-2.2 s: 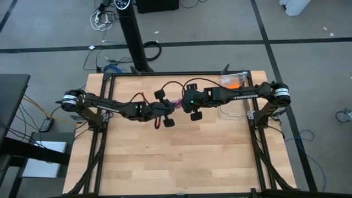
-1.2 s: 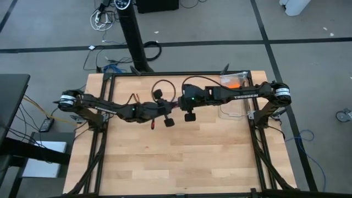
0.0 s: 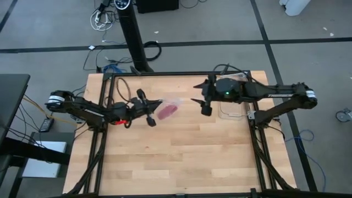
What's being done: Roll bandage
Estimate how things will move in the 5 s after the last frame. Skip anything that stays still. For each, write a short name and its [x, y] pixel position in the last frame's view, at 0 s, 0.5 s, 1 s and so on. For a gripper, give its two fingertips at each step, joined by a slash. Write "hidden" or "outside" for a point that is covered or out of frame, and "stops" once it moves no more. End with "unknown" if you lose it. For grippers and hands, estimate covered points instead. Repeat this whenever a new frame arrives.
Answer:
pink bandage roll: [167, 112] [168, 110] [169, 110] [169, 110] [171, 110] [180, 110] [188, 109] [189, 107] [185, 110] stops
clear zip bag: [169, 108] [169, 107] [169, 107] [170, 107] [171, 107] [175, 107] [179, 107] [181, 106] [178, 109] stops
robot's left gripper: [163, 101]/[163, 101] [162, 103]/[162, 103] [162, 104]/[162, 104] [162, 104]/[162, 104] [161, 104]/[161, 104] [163, 106]/[163, 106] [166, 104]/[166, 104] [164, 101]/[165, 106] [179, 103]/[179, 109] [181, 102]/[182, 108] [182, 105]/[182, 106]
robot's right gripper: [191, 99]/[193, 87] [184, 105]/[185, 97] [184, 98]/[184, 98] [187, 102]/[187, 99] [182, 107]/[182, 102] [187, 100]/[187, 100] [189, 101]/[189, 101] [190, 101]/[190, 101] [184, 104]/[184, 104] stops

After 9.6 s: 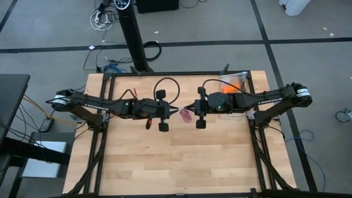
pink bandage roll: [185, 115] [185, 115] [185, 115] [186, 115] [186, 115] [186, 115] [187, 115] [183, 118] [176, 121] [179, 123] [178, 117]
clear zip bag: [181, 114] [181, 114] [180, 114] [181, 114] [181, 114] [181, 114] [181, 114] [178, 116] [175, 118] [176, 119] [177, 114]
robot's left gripper: [178, 108]/[178, 110] [178, 107]/[178, 112] [178, 108]/[178, 109] [176, 108]/[176, 110] [174, 108]/[174, 110] [170, 109]/[170, 110] [167, 110]/[167, 111] [166, 110]/[166, 111] [164, 111]/[164, 112] [169, 108]/[169, 109] [171, 104]/[171, 105]
robot's right gripper: [185, 108]/[185, 108] [184, 109]/[184, 109] [184, 109]/[184, 109] [185, 108]/[185, 108] [185, 108]/[185, 108] [186, 108]/[186, 108] [186, 108]/[186, 108] [186, 108]/[186, 108] [186, 108]/[186, 105] [182, 116]/[183, 109] [176, 112]/[177, 106]

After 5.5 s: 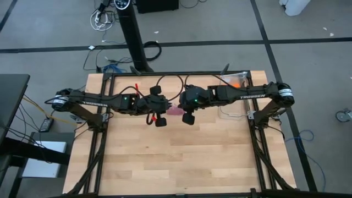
pink bandage roll: [176, 111] [187, 106] [215, 93] [230, 89] [233, 90] [234, 90] [234, 90] [234, 92] [233, 95] [231, 94] [218, 91]
clear zip bag: [178, 108] [188, 103] [215, 91] [231, 87] [233, 88] [233, 89] [234, 89] [233, 90] [233, 93] [230, 92] [218, 90]
clear plastic container: [232, 98] [232, 98] [232, 98] [232, 98] [232, 98] [232, 98] [232, 98] [232, 98] [232, 98] [231, 97] [218, 95]
bagged orange bandage roll: [232, 86] [232, 86] [232, 86] [232, 86] [232, 86] [232, 86] [232, 86] [232, 86] [232, 86] [232, 86] [219, 84]
robot's left gripper: [171, 104]/[171, 105] [169, 96]/[171, 100] [171, 100]/[172, 106] [174, 105]/[174, 111] [174, 111]/[174, 117] [172, 111]/[173, 117] [172, 110]/[173, 116] [172, 110]/[173, 116] [171, 110]/[171, 114] [167, 106]/[167, 107] [166, 106]/[166, 106]
robot's right gripper: [179, 107]/[179, 106] [188, 99]/[188, 99] [216, 85]/[216, 85] [233, 78]/[233, 78] [231, 84]/[231, 84] [235, 77]/[235, 77] [238, 77]/[238, 77] [232, 82]/[232, 81] [229, 92]/[229, 91] [220, 98]/[220, 98] [206, 96]/[206, 96]

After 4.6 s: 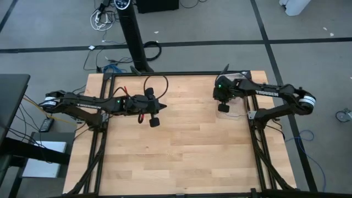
pink bandage roll: [230, 93] [214, 91] [197, 91] [189, 91] [190, 91] [187, 90] [182, 89] [181, 94] [180, 97] stops
clear zip bag: [230, 92] [214, 90] [197, 89] [189, 89] [190, 89] [186, 88] [181, 89] [179, 95] [178, 99] stops
clear plastic container: [231, 97] [214, 95] [195, 94] [185, 94] [184, 94] [182, 93] [180, 92] stops
bagged orange bandage roll: [232, 86] [215, 83] [199, 83] [189, 83] [189, 83] [185, 82] [180, 80] stops
robot's left gripper: [166, 106]/[166, 106] [166, 106]/[166, 106] [166, 106]/[166, 106] [165, 106]/[165, 106] [160, 106]/[160, 107] [158, 104]/[158, 104] [160, 105]/[160, 105] [152, 109]/[152, 110] [139, 106]/[139, 107] [136, 105]/[136, 106] [136, 104]/[137, 105]
robot's right gripper: [219, 99]/[219, 99] [202, 95]/[202, 95] [181, 94]/[181, 94] [182, 93]/[182, 93] [212, 88]/[212, 88] [199, 86]/[199, 86] [191, 82]/[191, 82] [199, 94]/[199, 94] [211, 99]/[211, 99] [213, 109]/[213, 109] [219, 105]/[219, 105]

